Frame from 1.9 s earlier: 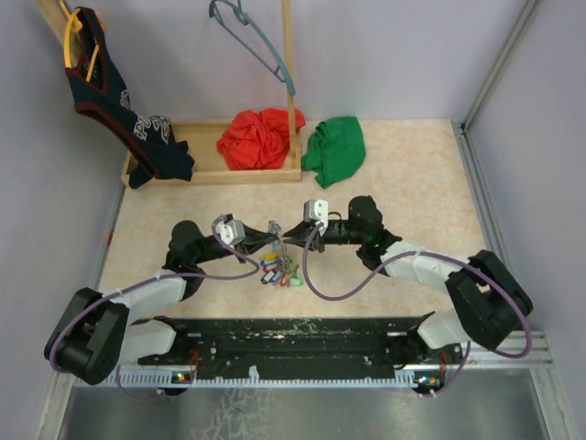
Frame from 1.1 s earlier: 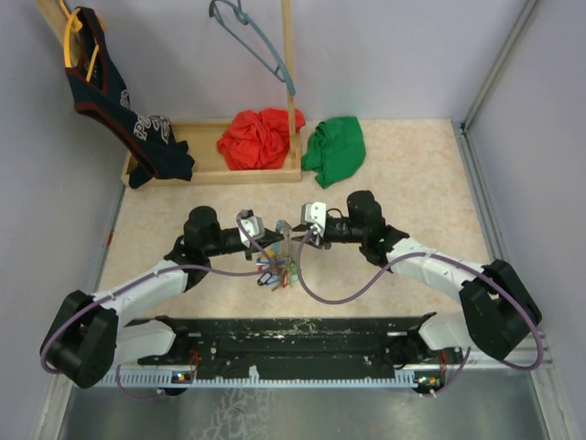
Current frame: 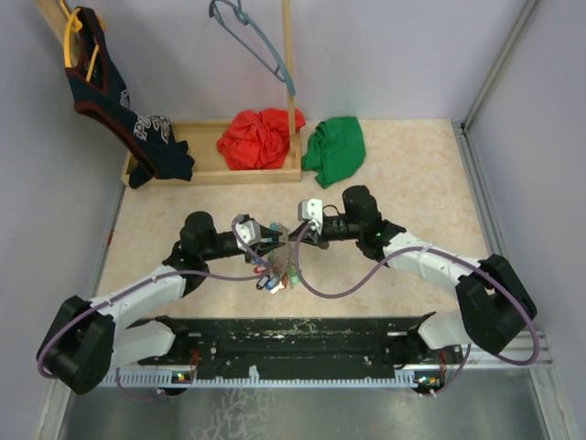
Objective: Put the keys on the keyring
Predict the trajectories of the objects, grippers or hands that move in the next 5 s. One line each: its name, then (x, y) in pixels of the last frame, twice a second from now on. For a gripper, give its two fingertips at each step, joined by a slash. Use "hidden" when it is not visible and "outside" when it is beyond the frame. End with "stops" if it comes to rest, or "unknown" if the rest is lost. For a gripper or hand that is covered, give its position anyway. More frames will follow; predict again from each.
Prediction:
robot's left gripper: (283, 235)/(285, 243) (283, 236)/(285, 245) (286, 241)/(287, 248) (287, 242)/(288, 245) (288, 244)/(288, 244) (288, 244)/(288, 244) (289, 243)/(289, 243) (288, 237)/(288, 237) (285, 227)/(285, 227) stops
robot's right gripper: (288, 238)/(288, 237) (290, 237)/(290, 236) (289, 238)/(289, 238) (289, 241)/(289, 241) (288, 243)/(288, 242) (288, 242)/(288, 242) (288, 243)/(288, 242) (294, 247)/(296, 238) (318, 245)/(343, 235) (372, 246)/(405, 258) (431, 257)/(453, 279)

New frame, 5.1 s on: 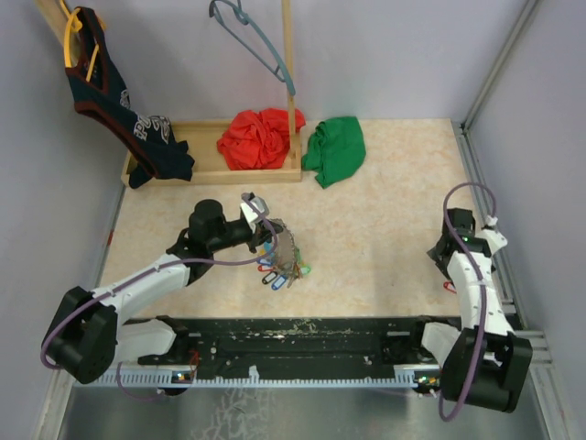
key with red tag: (451, 288) (451, 288) (451, 285) (422, 268) (404, 257) (396, 251) (396, 251) (394, 252) (389, 251) (385, 245) (381, 265)
robot's right gripper: (442, 264)/(461, 286) (455, 282)/(464, 300) (458, 281)/(462, 291) (422, 264)/(428, 270) (370, 246)/(379, 249) (384, 244)/(397, 246) (396, 244)/(402, 246) (398, 252)/(401, 252) (395, 248)/(395, 248) (388, 238)/(388, 238) (382, 261)/(383, 261)

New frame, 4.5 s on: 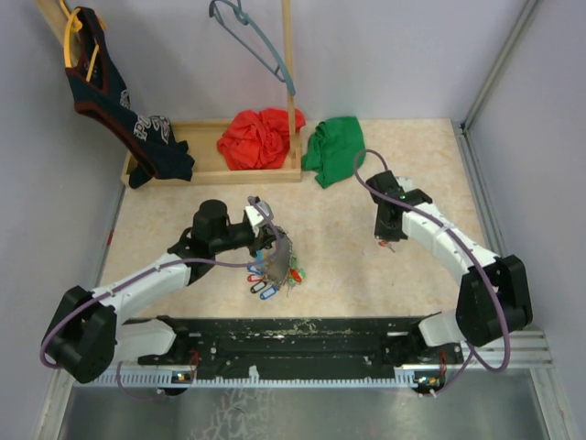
key with red tag: (385, 245) (381, 265) (366, 266) (366, 266) hidden hidden (366, 266) (361, 261) (354, 256) hidden hidden
robot's right gripper: (388, 239)/(388, 239) (382, 261)/(383, 260) (355, 250)/(359, 248) (354, 250)/(365, 247) (360, 260)/(366, 259) (364, 259)/(367, 259) (365, 258)/(366, 259) (354, 252)/(354, 252) (349, 256)/(350, 255) (343, 251)/(350, 248) (344, 257)/(354, 257)

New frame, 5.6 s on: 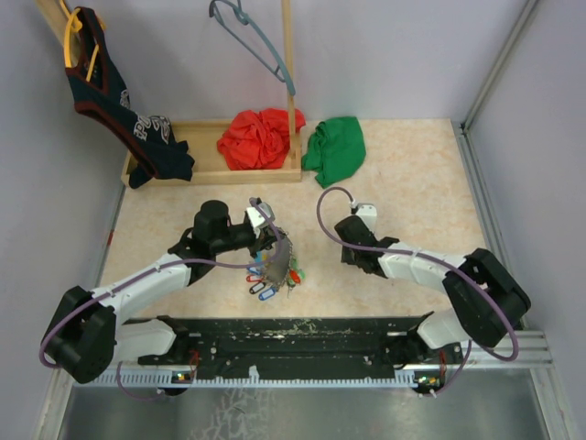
robot's right gripper: (347, 253)/(356, 253) (351, 252)/(351, 252) (347, 247)/(348, 247) (344, 247)/(344, 247) (340, 244)/(346, 242) (339, 251)/(349, 252) (340, 247)/(347, 247) (350, 245)/(351, 245) (344, 236)/(354, 234) (342, 241)/(351, 239) (343, 240)/(347, 239)

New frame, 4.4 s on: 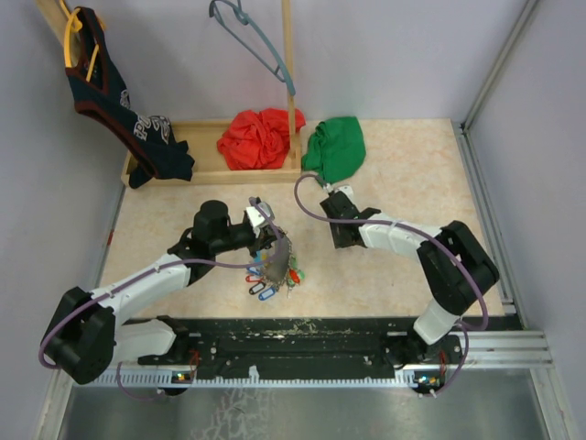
robot's right gripper: (342, 241)/(351, 238) (342, 240)/(347, 239) (349, 242)/(350, 242) (343, 241)/(351, 239) (343, 238)/(348, 236) (348, 235)/(351, 234) (356, 236)/(358, 236) (363, 235)/(365, 234) (357, 233)/(359, 233) (353, 225)/(356, 225) (344, 220)/(347, 219)

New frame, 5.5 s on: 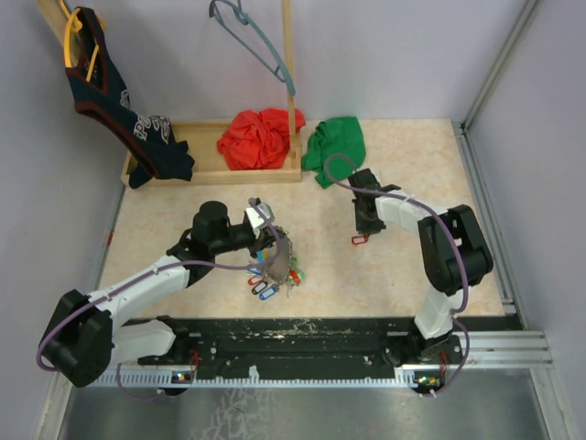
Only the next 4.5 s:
robot's right gripper: (365, 233)/(368, 233) (357, 252)/(360, 252) (345, 235)/(355, 231) (347, 244)/(357, 238) (349, 239)/(354, 238) (345, 225)/(353, 226) (345, 234)/(353, 234) (347, 233)/(355, 231) (347, 240)/(353, 237) (350, 242)/(350, 241)

